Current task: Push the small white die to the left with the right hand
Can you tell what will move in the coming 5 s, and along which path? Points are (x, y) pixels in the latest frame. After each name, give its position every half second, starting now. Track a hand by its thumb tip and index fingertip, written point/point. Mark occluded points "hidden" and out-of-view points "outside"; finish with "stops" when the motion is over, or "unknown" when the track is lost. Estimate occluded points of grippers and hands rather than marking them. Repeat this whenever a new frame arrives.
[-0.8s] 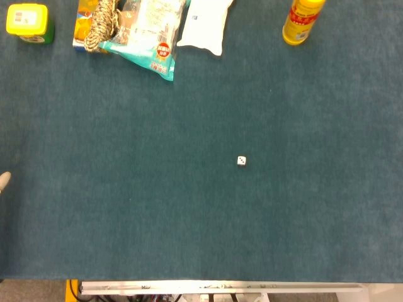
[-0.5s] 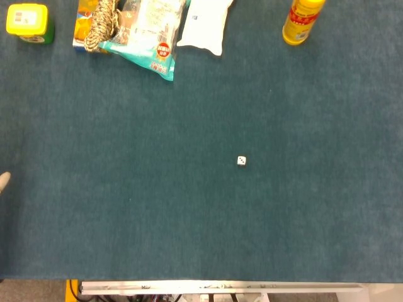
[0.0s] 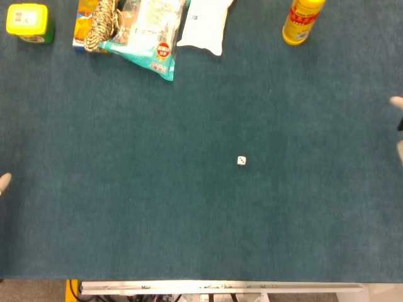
small white die: (241, 161) (241, 161) (241, 161) (241, 161) (241, 161) (241, 161) (227, 160) (224, 160) (224, 160) (218, 161) (213, 161)
left robot hand: (9, 175)/(0, 152) (10, 177)/(0, 154) (10, 177)/(0, 154) (9, 178)/(0, 155) (9, 178)/(0, 155) (8, 178)/(0, 155) (4, 178)/(0, 155) (5, 178)/(0, 155) (4, 178)/(0, 155) (2, 178)/(0, 155) (0, 177)/(0, 155)
right robot hand: (400, 143)/(391, 100) (336, 141)/(303, 113) (292, 150)/(260, 133) (269, 165)/(242, 155) (273, 169)/(249, 160) (269, 168)/(247, 159) (254, 167)/(232, 159) (258, 165)/(234, 157) (251, 167)/(230, 159) (247, 164)/(224, 155) (255, 156)/(232, 143)

